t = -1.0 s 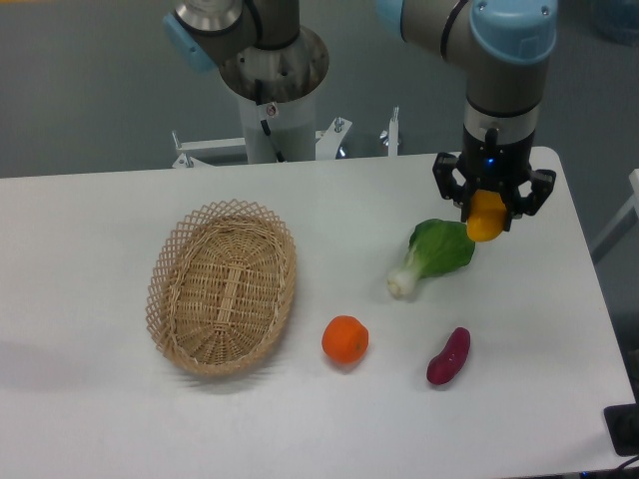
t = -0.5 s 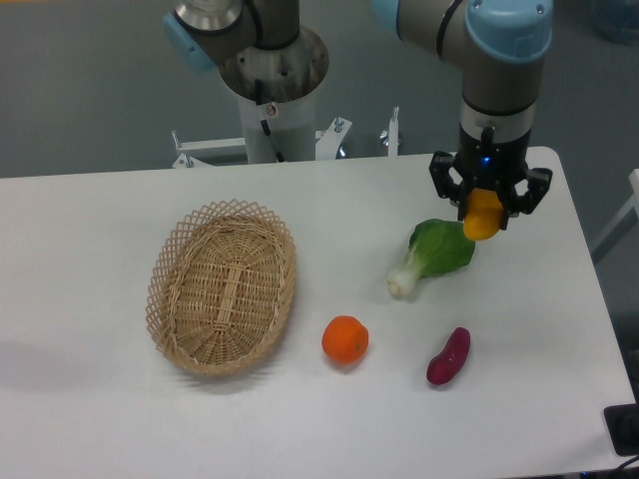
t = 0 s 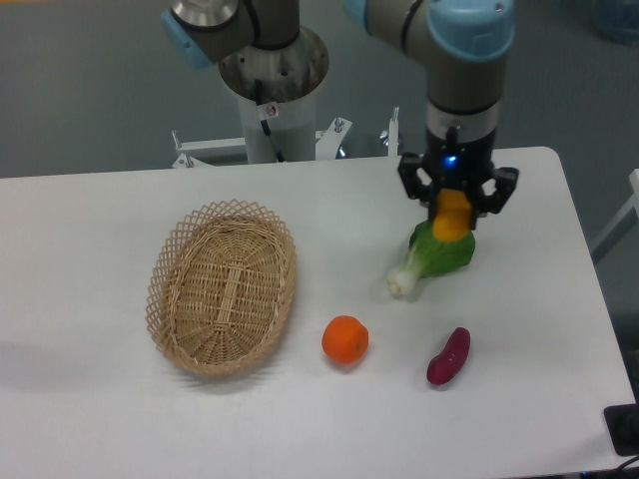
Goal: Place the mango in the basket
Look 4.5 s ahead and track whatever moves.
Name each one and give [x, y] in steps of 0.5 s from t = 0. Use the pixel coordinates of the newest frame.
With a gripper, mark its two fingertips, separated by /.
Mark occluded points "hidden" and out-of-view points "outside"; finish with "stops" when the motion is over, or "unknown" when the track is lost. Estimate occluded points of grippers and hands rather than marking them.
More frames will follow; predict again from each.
yellow mango: [452, 210] [360, 238] [309, 258] [257, 277] [228, 288] stops
gripper: [471, 223]/[437, 216] [381, 252]/[348, 247] [279, 292]/[248, 287] [243, 311]/[215, 303] [240, 315]/[213, 307] [237, 316]/[209, 307] [250, 319]/[201, 304] [284, 318]/[230, 307] [374, 296]/[314, 292] [436, 231]/[378, 214]

